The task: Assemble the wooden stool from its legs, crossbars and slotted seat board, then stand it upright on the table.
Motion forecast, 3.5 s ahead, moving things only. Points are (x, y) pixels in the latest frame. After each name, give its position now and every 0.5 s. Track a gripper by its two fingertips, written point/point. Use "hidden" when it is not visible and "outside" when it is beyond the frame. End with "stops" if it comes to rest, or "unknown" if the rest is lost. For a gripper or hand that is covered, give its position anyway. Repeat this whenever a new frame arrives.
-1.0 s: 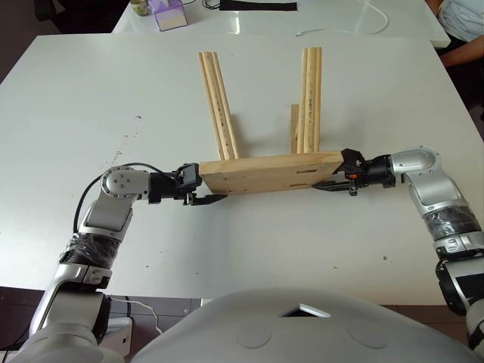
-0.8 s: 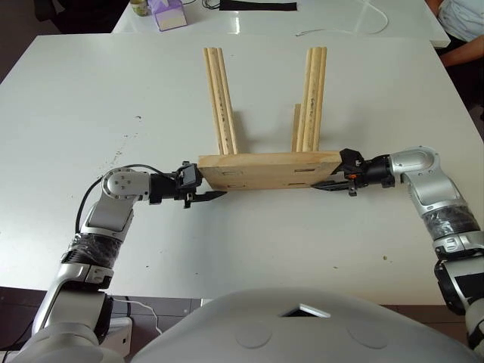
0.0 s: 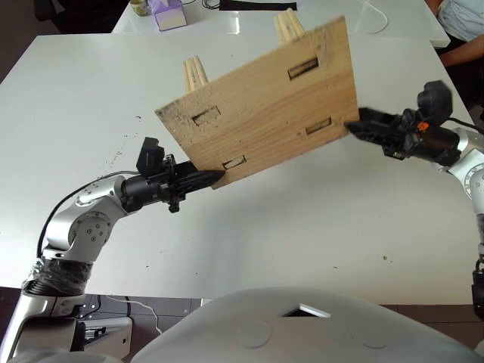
wooden stool: (259, 102) (257, 55) (262, 59) (256, 75) (233, 74) stops
left gripper: (225, 172)/(217, 165) (194, 57)/(195, 71) (188, 31)/(189, 50) (183, 47)/(184, 65) (137, 36)/(140, 54) (106, 20)/(110, 42) outside outside
right gripper: (345, 125)/(352, 110) (341, 52)/(335, 70) (346, 37)/(336, 62) (348, 54)/(338, 75) (394, 16)/(378, 38) (401, 0)/(391, 9) outside outside

